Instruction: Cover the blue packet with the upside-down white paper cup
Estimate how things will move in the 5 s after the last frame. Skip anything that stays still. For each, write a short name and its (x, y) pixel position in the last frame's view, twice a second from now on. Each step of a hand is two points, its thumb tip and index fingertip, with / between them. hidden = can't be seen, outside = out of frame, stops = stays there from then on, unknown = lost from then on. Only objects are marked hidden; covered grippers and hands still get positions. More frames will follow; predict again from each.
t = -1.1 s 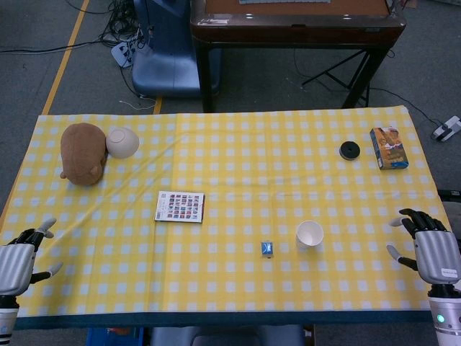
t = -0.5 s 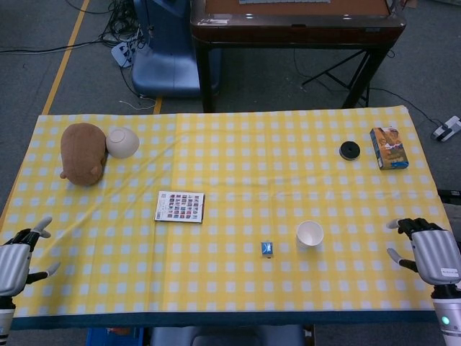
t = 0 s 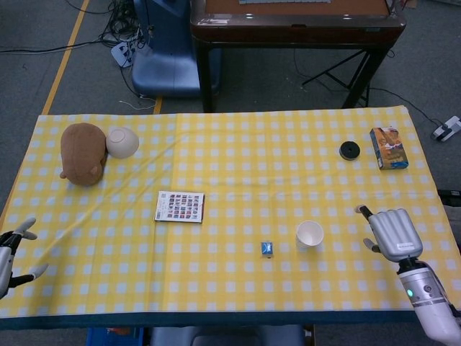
white paper cup: (309, 236) (309, 236) (309, 236) (309, 236) (308, 234) (307, 228) (302, 223) (301, 213) (296, 209) stops
right robot hand: (364, 239)/(356, 211) (334, 241)/(318, 207) (318, 246)/(302, 213) (310, 245)/(295, 218) (306, 244)/(301, 226) (304, 239)/(307, 225) (307, 233)/(305, 204) (313, 231)/(310, 182) (315, 224)/(302, 189) (302, 219)/(283, 191) (296, 219)/(278, 199)

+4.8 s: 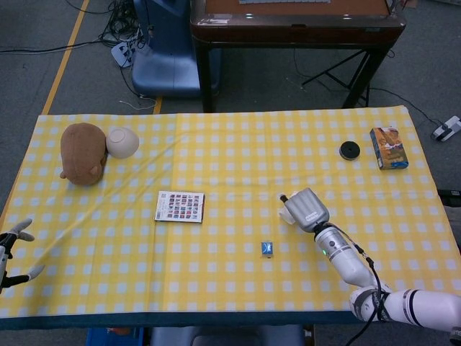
white paper cup: (294, 208) hidden hidden (286, 212) (275, 223) (268, 233) (264, 242) (262, 246) stops
left robot hand: (43, 266)/(31, 220) (42, 265)/(29, 220) (41, 265)/(27, 219) (41, 265)/(28, 220) (42, 266)/(29, 220) (41, 266)/(28, 220) (40, 265)/(26, 219) (39, 265)/(24, 219) (39, 265)/(25, 219) (41, 266)/(27, 220) (51, 267)/(41, 222)
right robot hand: (297, 219)/(280, 197) (294, 220)/(276, 201) (291, 219)/(277, 202) (285, 223)/(275, 202) (277, 234)/(269, 212) (272, 243)/(269, 222) (269, 250)/(264, 229) (266, 254)/(262, 233) (267, 254)/(259, 224) (276, 257)/(265, 222) (317, 243)/(311, 220)

